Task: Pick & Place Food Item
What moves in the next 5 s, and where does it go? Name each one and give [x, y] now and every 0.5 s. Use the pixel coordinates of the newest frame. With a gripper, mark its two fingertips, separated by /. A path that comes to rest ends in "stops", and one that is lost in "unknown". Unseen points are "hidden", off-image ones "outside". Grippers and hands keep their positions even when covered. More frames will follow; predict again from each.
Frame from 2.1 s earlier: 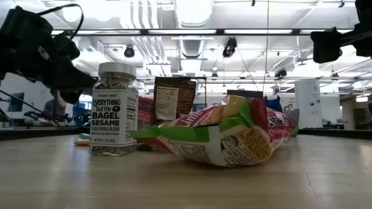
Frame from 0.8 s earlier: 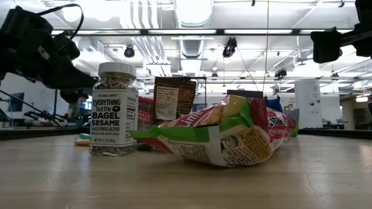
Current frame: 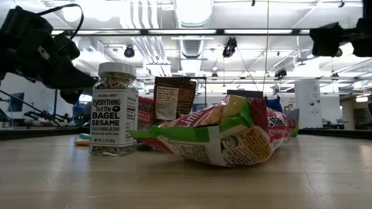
robot's left gripper: [97, 86]/[97, 86] [97, 86]/[97, 86] [100, 80]/[100, 80] [119, 25]/[119, 25] [148, 18]/[148, 18] [152, 19]/[152, 19] [152, 20]/[152, 20] [152, 19]/[152, 19] [153, 17]/[153, 17] [160, 24]/[161, 15] [160, 39]/[157, 24]
robot's right gripper: [357, 25]/[310, 32] outside/[310, 14] outside/[303, 6] outside outside outside outside outside stops

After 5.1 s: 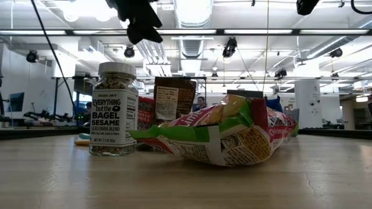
brown snack pouch: [173, 108] [173, 108] [173, 108] [173, 108] [172, 108] [176, 96] [190, 63] [191, 69] [187, 94] [186, 106] [186, 111]
robot's left gripper: [162, 42]/[160, 27] [173, 53]/[168, 40] [175, 83]/[172, 75] [176, 91]/[174, 88] [178, 89]/[178, 89] [179, 84]/[179, 84] [196, 35]/[196, 35] [188, 56]/[188, 56] [189, 89]/[189, 89] [187, 95]/[187, 95] [185, 102]/[185, 102]

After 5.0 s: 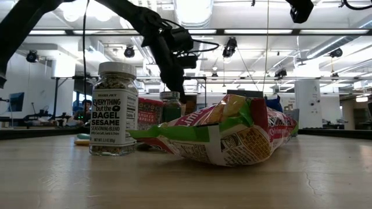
teal-handled spoon: [115, 141] [115, 141] [115, 141] [115, 141] [115, 141] [115, 141] [115, 141] [115, 141] [113, 141] [111, 141] [114, 110]
robot's left gripper: [185, 102]/[185, 102] [185, 102]/[185, 102] [183, 94]/[184, 94] [167, 71]/[167, 67] [141, 63]/[138, 55] [112, 99]/[102, 96] [111, 123]/[97, 126] [106, 134]/[95, 136] [103, 147]/[95, 148] [101, 144]/[98, 145] [107, 115]/[104, 115]

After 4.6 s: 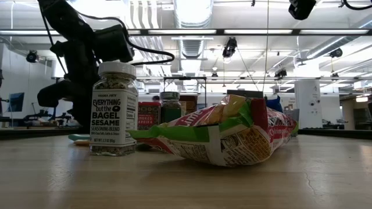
teal-handled spoon: [110, 141] [114, 102] [143, 55] [135, 73] hidden hidden hidden hidden hidden hidden hidden
robot's left gripper: [101, 142]/[98, 142] [104, 107]/[101, 107] [127, 64]/[126, 63] [127, 73]/[127, 72] [123, 98]/[123, 98] [126, 115]/[126, 115] [119, 124]/[119, 124] [117, 128]/[117, 128] [112, 132]/[112, 132] stops

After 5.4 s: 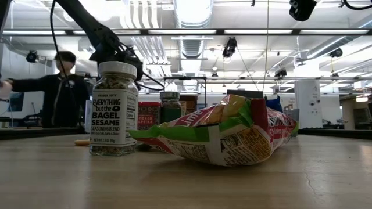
robot's left gripper: [112, 128]/[113, 125] [112, 127]/[114, 124] [112, 127]/[115, 124] [119, 126]/[120, 124] [119, 120]/[120, 119] [122, 92]/[128, 88] [127, 79]/[134, 73] [130, 77]/[134, 71] [131, 76]/[133, 71] stops
robot's right gripper: outside outside outside outside outside [280, 15]/[292, 49] [291, 58]/[309, 90] [266, 82]/[295, 109] [251, 107]/[281, 132] [240, 118]/[269, 143] [246, 124]/[264, 139]

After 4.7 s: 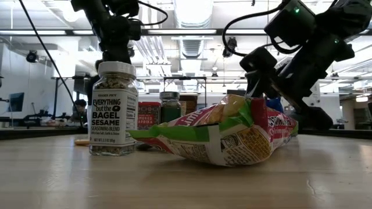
red and yellow snack bag: hidden hidden [235, 120] [241, 94] [246, 84] [249, 88] [250, 93] [247, 97] [243, 102] [241, 106] hidden
robot's left gripper: [129, 77]/[130, 71] [129, 77]/[131, 71] [129, 77]/[131, 71] [129, 77]/[131, 71] [129, 77]/[131, 71] [132, 76]/[135, 69] [133, 75]/[136, 69] [133, 75]/[136, 68] [136, 74]/[139, 67] stops
robot's right gripper: [239, 116]/[266, 141] [248, 125]/[261, 137] [249, 112]/[249, 112] [246, 68]/[247, 68] [249, 46]/[249, 46] [252, 54]/[252, 54] [241, 78]/[241, 78] [239, 87]/[239, 87] [237, 85]/[237, 85] [235, 90]/[235, 90] [234, 96]/[234, 96]

